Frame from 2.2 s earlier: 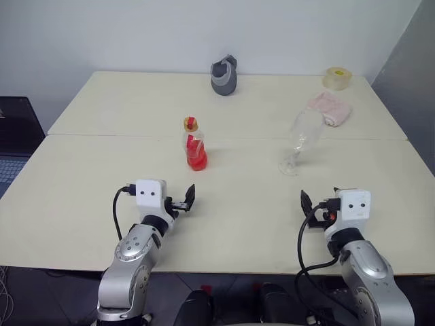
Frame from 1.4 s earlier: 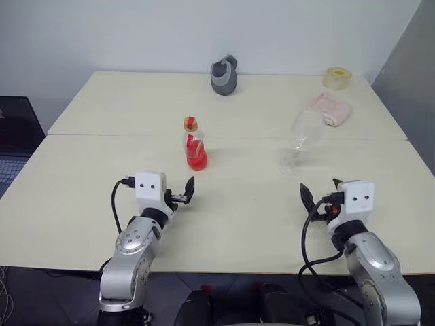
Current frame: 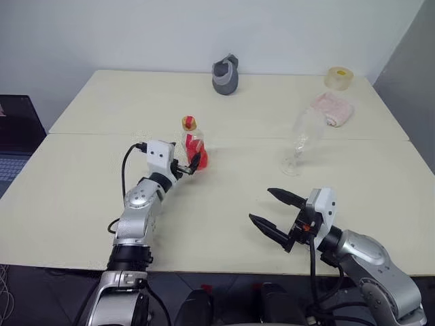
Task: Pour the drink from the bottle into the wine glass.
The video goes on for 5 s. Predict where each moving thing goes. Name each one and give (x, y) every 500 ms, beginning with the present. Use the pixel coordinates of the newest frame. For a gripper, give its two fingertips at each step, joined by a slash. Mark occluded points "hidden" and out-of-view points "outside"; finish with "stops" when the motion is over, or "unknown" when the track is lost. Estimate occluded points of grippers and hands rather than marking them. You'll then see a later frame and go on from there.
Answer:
clear bottle with red drink: (194, 146) (196, 147) (199, 149) (217, 153) (235, 158) (234, 158) (224, 167) (218, 173) (223, 165) (223, 152) (223, 152)
yellow and red bottle cap: (190, 124) (192, 124) (195, 125) (216, 128) (237, 132) (236, 132) (223, 139) (216, 144) (223, 136) (223, 124) (223, 125)
left gripper: (175, 143)/(200, 152) (183, 139)/(206, 146) (190, 138)/(211, 143) (215, 141)/(232, 148) (237, 146)/(250, 157) (237, 147)/(249, 156) (230, 154)/(242, 164) (229, 162)/(240, 173) (233, 154)/(244, 164) (232, 142)/(242, 151) (232, 143)/(242, 151)
right gripper: (249, 214)/(267, 189) (247, 191)/(267, 168) (243, 162)/(267, 143) (230, 135)/(255, 118) (226, 132)/(245, 120) (226, 136)/(240, 128) (216, 145)/(227, 133) (208, 155)/(215, 134) (209, 144)/(220, 120) (205, 123)/(224, 104) (202, 125)/(215, 111)

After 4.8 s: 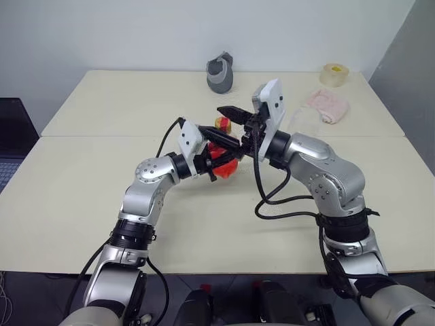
clear bottle with red drink: (223, 151) (221, 159) (207, 185) (201, 176) (215, 154) (217, 152) (216, 153) (205, 158) (212, 152) (212, 151) (214, 148)
yellow and red bottle cap: (223, 124) (220, 132) (204, 157) (198, 150) (212, 128) (214, 126) (213, 128) (203, 132) (209, 126) (209, 125) (211, 122)
left gripper: (232, 142)/(242, 151) (230, 149)/(240, 159) (219, 173)/(229, 183) (208, 164)/(221, 172) (218, 144)/(232, 152) (219, 144)/(233, 151) (219, 144)/(234, 151) (213, 147)/(225, 155) (219, 142)/(231, 150) (220, 141)/(231, 149) (221, 138)/(233, 146)
right gripper: (198, 127)/(217, 109) (202, 130)/(209, 120) (196, 161)/(196, 144) (216, 151)/(222, 125) (204, 133)/(220, 110) (198, 128)/(215, 106) (200, 128)/(217, 105) (233, 137)/(246, 117) (204, 125)/(218, 104) (221, 126)/(235, 104) (209, 127)/(223, 105)

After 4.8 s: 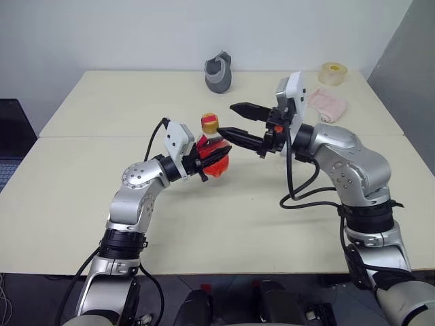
clear bottle with red drink: (213, 149) (215, 148) (213, 150) (214, 148) (216, 147) (217, 153) (221, 156) (226, 155) stops
yellow and red bottle cap: (210, 122) (211, 121) (210, 124) (211, 120) (213, 119) (214, 124) (218, 127) (225, 125) (228, 126) stops
left gripper: (221, 139)/(232, 146) (220, 138)/(234, 145) (221, 140)/(232, 148) (220, 138)/(233, 146) (221, 137)/(235, 145) (224, 143)/(237, 150) (229, 146)/(240, 154) (236, 145)/(245, 154) stops
right gripper: (216, 129)/(230, 107) (198, 124)/(213, 102) (219, 130)/(232, 109) (199, 127)/(214, 106) (195, 122)/(206, 107) (197, 128)/(204, 115) (201, 130)/(207, 118) (208, 126)/(215, 115) (213, 119)/(220, 113) (213, 122)/(220, 115) (213, 126)/(220, 116)

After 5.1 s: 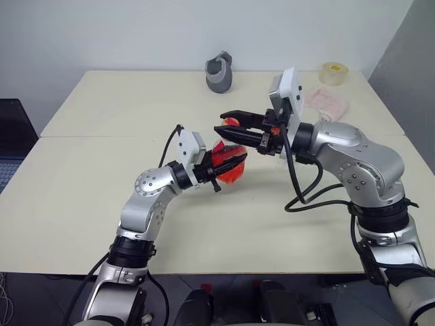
clear bottle with red drink: (229, 155) (229, 156) (228, 163) (222, 164) (236, 176) (233, 175) (208, 155) (174, 140) (162, 139) stops
yellow and red bottle cap: (230, 126) (232, 121) (239, 103) (266, 135) (302, 174) (302, 188) (302, 194) stops
left gripper: (239, 145)/(247, 154) (240, 146)/(248, 155) (239, 153)/(246, 162) (232, 154)/(241, 162) (247, 166)/(254, 175) (244, 166)/(252, 175) (210, 145)/(223, 152) (165, 131)/(184, 133) (149, 129)/(176, 130) (147, 136)/(179, 137) (146, 147)/(177, 149)
right gripper: (213, 128)/(220, 116) (216, 123)/(221, 110) (224, 106)/(227, 93) (249, 138)/(256, 126) (290, 169)/(300, 165) (290, 176)/(314, 174) (275, 195)/(298, 181) (245, 184)/(263, 159) (231, 168)/(249, 144) (231, 167)/(249, 143) (234, 165)/(253, 142)

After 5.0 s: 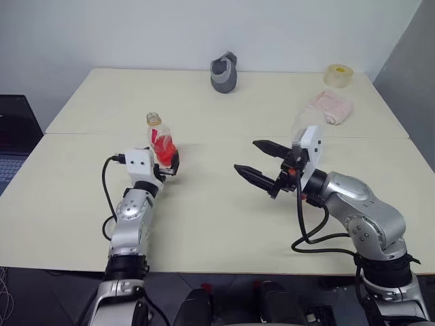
clear wine glass: (302, 141) (302, 141) (302, 141) (302, 141) (306, 139) (236, 144) (222, 148) stops
left gripper: (146, 147)/(177, 149) (170, 176)/(197, 185) (200, 174)/(220, 196) (203, 170)/(222, 194) (201, 178)/(220, 200) (166, 206)/(191, 223) (151, 205)/(179, 221) (143, 187)/(173, 198) (145, 153)/(173, 162) (148, 139)/(177, 146) (147, 133)/(175, 140)
right gripper: (234, 165)/(253, 142) (270, 183)/(294, 168) (285, 162)/(312, 157) (281, 155)/(309, 151) (289, 152)/(300, 151) (227, 162)/(237, 158) (216, 166)/(228, 158) (235, 189)/(246, 173) (237, 184)/(249, 166) (239, 176)/(252, 159) (241, 174)/(254, 156)

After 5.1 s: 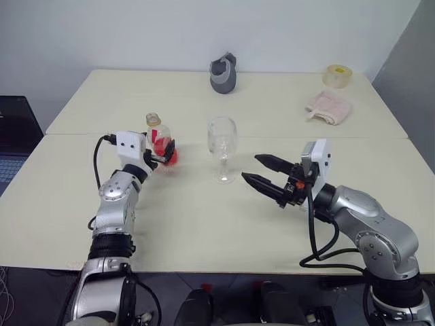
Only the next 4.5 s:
clear bottle with red drink: (162, 141) (162, 141) (162, 141) (164, 141) (176, 128) (187, 114) (190, 98) (190, 103) (178, 103) (180, 102)
left gripper: (146, 132)/(174, 139) (149, 132)/(177, 138) (151, 131)/(180, 137) (158, 131)/(179, 135) (171, 118)/(189, 126) (183, 105)/(200, 117) (189, 87)/(202, 105) (192, 90)/(203, 112) (188, 89)/(191, 109) (191, 89)/(192, 109)
right gripper: (241, 173)/(254, 156) (242, 173)/(256, 156) (243, 173)/(257, 156) (243, 173)/(258, 156) (242, 163)/(257, 146) (240, 153)/(256, 137) (235, 141)/(253, 126) (232, 132)/(250, 117) stops

